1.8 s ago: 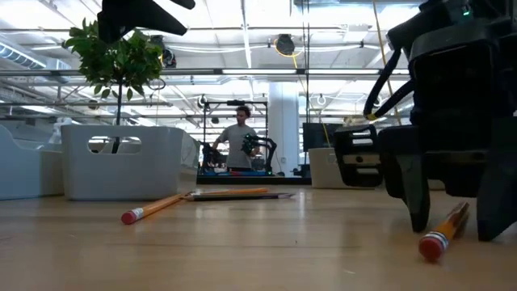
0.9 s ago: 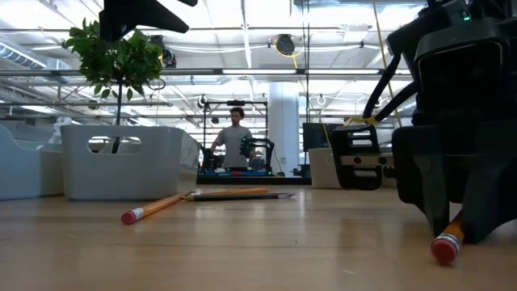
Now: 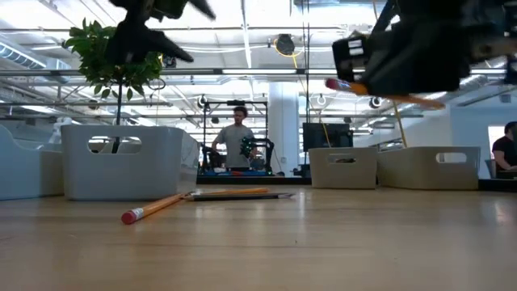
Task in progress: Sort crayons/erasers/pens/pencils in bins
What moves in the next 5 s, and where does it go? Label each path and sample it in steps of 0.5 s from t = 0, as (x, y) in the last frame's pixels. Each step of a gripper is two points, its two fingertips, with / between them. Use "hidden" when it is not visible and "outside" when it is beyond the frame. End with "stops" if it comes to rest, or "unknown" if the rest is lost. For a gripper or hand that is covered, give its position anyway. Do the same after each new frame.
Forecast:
orange pencil with red eraser: (385, 93) (329, 23) (310, 18) (309, 18) (270, 29) (175, 56) (80, 84) (23, 100) hidden hidden hidden
robot's left gripper: (193, 62)/(213, 20) (248, 33)/outside (264, 35)/outside (266, 13)/outside (260, 19)/(261, 15) (116, 16)/(117, 13) outside outside outside outside outside
robot's right gripper: (366, 97)/(363, 97) (288, 11)/(286, 12) (278, 10)/(277, 11) (276, 9)/(275, 10) outside/(277, 2) outside outside outside outside outside outside

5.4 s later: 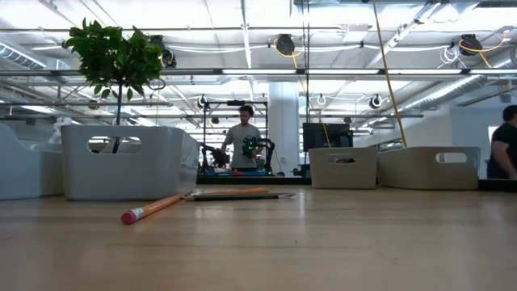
pink pen: hidden hidden hidden hidden hidden hidden hidden (47, 70) (45, 101) (51, 136) hidden
robot's left gripper: outside outside outside outside outside outside outside (96, 77)/(95, 73) (114, 113)/(116, 113) (103, 150)/(105, 151) (93, 154)/(97, 157)
robot's right gripper: outside outside outside/(334, 10) outside/(334, 13) outside/(323, 25) outside/(320, 19) outside/(319, 18) outside outside outside outside

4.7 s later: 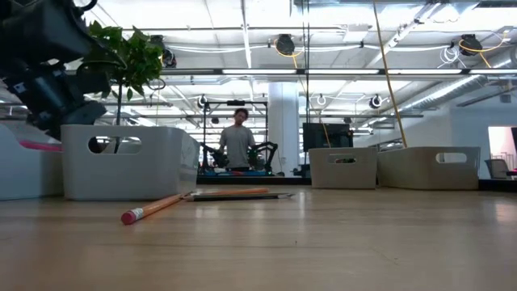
orange pencil with red eraser: (229, 192) (229, 192) (229, 192) (229, 192) (231, 192) (233, 192) (274, 194) (291, 194) (291, 194) (291, 194) (296, 193)
dark pencil: (231, 197) (231, 197) (231, 197) (231, 197) (231, 197) (231, 197) (266, 200) (280, 200) (280, 200) (280, 200) (294, 201)
robot's left gripper: (101, 158)/(103, 159) (91, 143)/(97, 146) (182, 73)/(194, 66) (268, 120)/(287, 117) (257, 177)/(276, 177) (252, 192)/(259, 192) (306, 181)/(308, 180) (334, 147)/(334, 147) (319, 154)/(326, 153) (316, 154)/(331, 154) (319, 185)/(333, 185)
robot's right gripper: outside outside outside outside outside outside outside outside outside outside/(392, 2) outside/(393, 14)

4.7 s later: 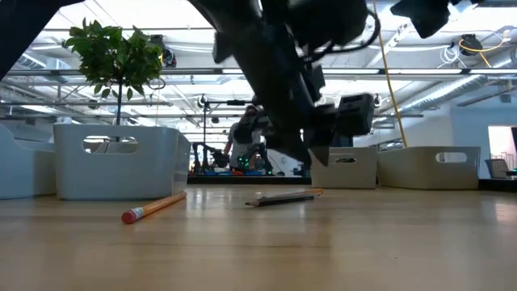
orange pencil with red eraser: (291, 194) (300, 193) (309, 192) (318, 191) (319, 193) (319, 194) (316, 183) (292, 121) (198, 47) (124, 78) (50, 109)
dark pencil: (280, 200) (303, 202) (327, 203) (350, 205) stops
robot's left gripper: (313, 160)/(328, 159) (320, 192)/(335, 192) (336, 202)/(350, 203) (336, 208)/(339, 209) (330, 211)/(340, 213) (337, 212)/(341, 213) (340, 192)/(343, 193) (336, 135)/(340, 134) (231, 61)/(234, 60) (120, 64)/(123, 64) (73, 134)/(75, 134)
robot's right gripper: outside/(392, 10) outside/(394, 11) outside outside outside outside outside outside outside outside outside

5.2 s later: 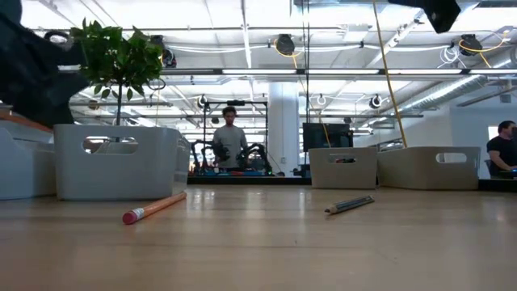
orange pencil with red eraser: (153, 208) (153, 208) (153, 208) (153, 208) (153, 208) (148, 206) (138, 202) (141, 203) (152, 203) (194, 156) (230, 169)
robot's left gripper: (74, 138)/(76, 139) (79, 148)/(85, 150) (93, 114)/(108, 111) outside outside (158, 170)/(192, 160) (187, 182)/(230, 173) (141, 151)/(181, 145) (145, 213)/(168, 212) (197, 147)/(204, 147) (232, 128)/(236, 128)
robot's right gripper: outside outside outside outside outside outside outside/(459, 25) outside/(479, 23) outside/(478, 23) outside/(480, 23) outside/(508, 13)

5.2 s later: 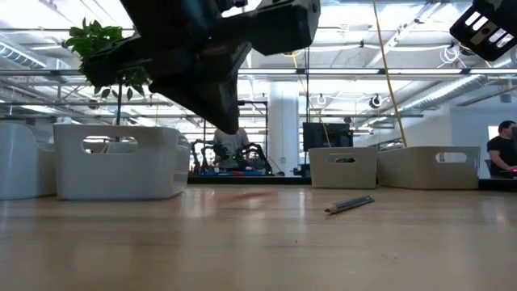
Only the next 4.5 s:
orange pencil with red eraser: (233, 199) (220, 206) (229, 205) (239, 204) (241, 205) (241, 205) (245, 204) (242, 163) (210, 84) (133, 68)
robot's left gripper: (230, 131)/(232, 131) (240, 153)/(245, 153) (236, 198)/(254, 199) (252, 209)/(258, 210) (253, 216)/(262, 217) (252, 221)/(267, 223) (256, 224)/(260, 224) (264, 171)/(267, 172) (242, 91)/(245, 91) (163, 81)/(165, 81)
robot's right gripper: outside/(509, 13) outside/(509, 11) outside/(509, 11) outside/(508, 14) outside/(506, 15) outside/(502, 17) outside/(494, 17) outside/(497, 11) outside outside

